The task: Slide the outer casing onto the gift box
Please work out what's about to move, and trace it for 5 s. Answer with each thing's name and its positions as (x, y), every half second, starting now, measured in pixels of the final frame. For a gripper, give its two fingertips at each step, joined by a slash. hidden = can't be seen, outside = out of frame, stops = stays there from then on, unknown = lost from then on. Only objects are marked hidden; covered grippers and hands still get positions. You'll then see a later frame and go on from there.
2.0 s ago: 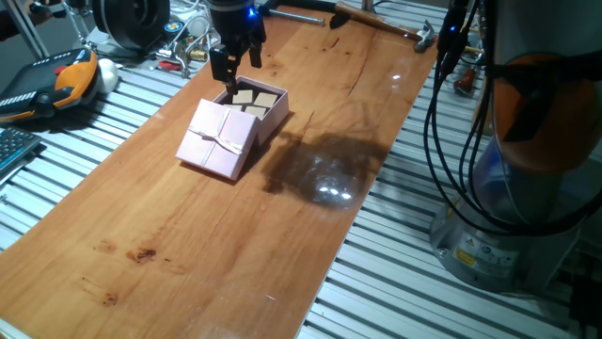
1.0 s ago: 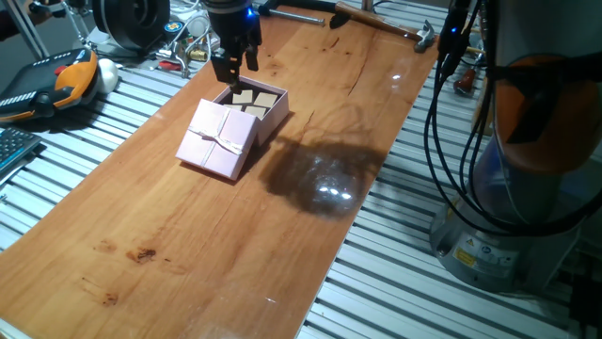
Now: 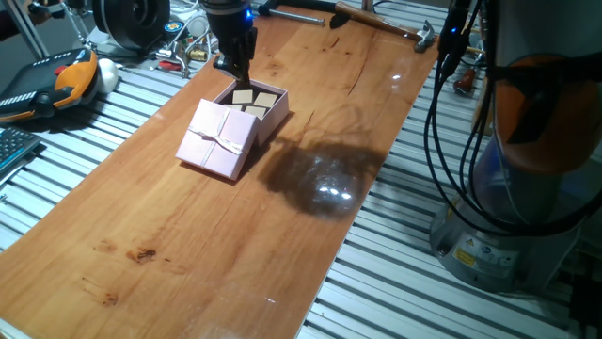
gripper: (242, 85)/(244, 82) (240, 86)/(240, 86) (236, 97)/(236, 97) (233, 105)/(233, 105) (230, 111)/(230, 111) (226, 118)/(226, 118) (221, 123)/(221, 123) (217, 124)/(217, 124) (216, 125)/(216, 125) stops

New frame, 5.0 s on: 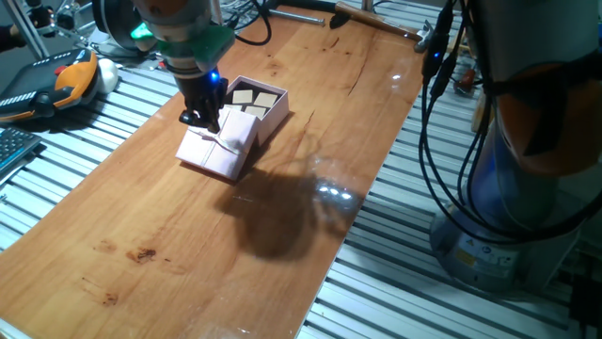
gripper: (213, 128)/(213, 128) (213, 129)/(213, 129) (213, 128)/(213, 128) (213, 129)/(213, 129) (204, 137)/(204, 137) (194, 147)/(194, 147) (189, 157)/(189, 157) (185, 166)/(185, 166) (186, 170)/(186, 170) (187, 174)/(187, 174) (192, 173)/(192, 173)

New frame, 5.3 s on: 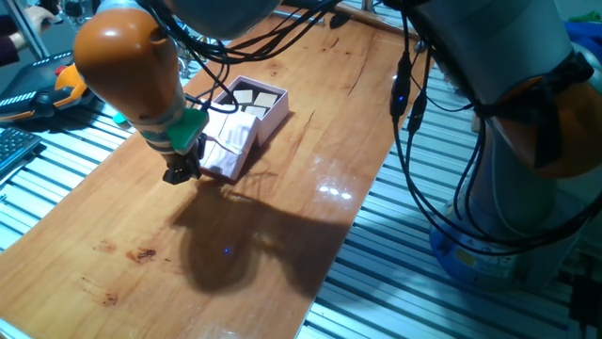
gripper: (194, 173)/(194, 173) (196, 173)/(196, 173) (197, 174)/(197, 174) (198, 173)/(198, 173) (198, 172)/(198, 172) (198, 172)/(198, 172) (199, 172)/(199, 172) (200, 169)/(200, 169) (200, 164)/(200, 164) stops

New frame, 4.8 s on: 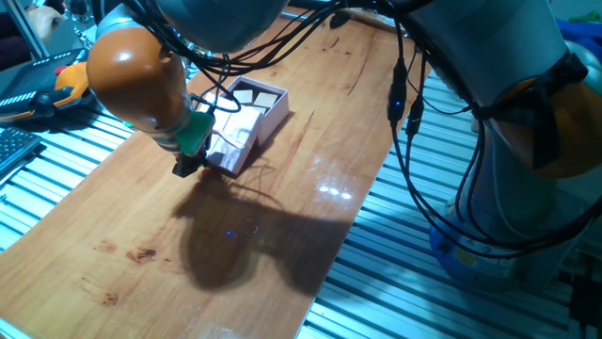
pink lid with ribbon bow: (223, 132) (224, 132) (227, 129) (229, 127) (232, 125) (232, 124) (233, 121) (234, 120) (235, 118) stops
gripper: (201, 162)/(201, 162) (203, 162)/(203, 162) (206, 160)/(206, 160) (208, 158)/(208, 158) (209, 155)/(209, 155) (210, 154)/(210, 154) (210, 150)/(210, 150) (211, 148)/(211, 148) (212, 145)/(212, 145) (213, 143)/(213, 143) (214, 141)/(214, 141)

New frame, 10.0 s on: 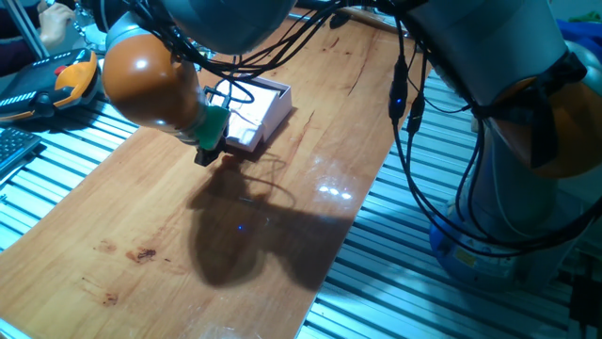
gripper: (222, 148)/(222, 148) (222, 145)/(222, 145) (222, 141)/(222, 141) (222, 137)/(222, 137) (220, 143)/(220, 143) (219, 144)/(219, 144) (218, 140)/(218, 140) (218, 134)/(218, 134) (218, 131)/(218, 131) (216, 134)/(216, 134) (218, 137)/(218, 137)

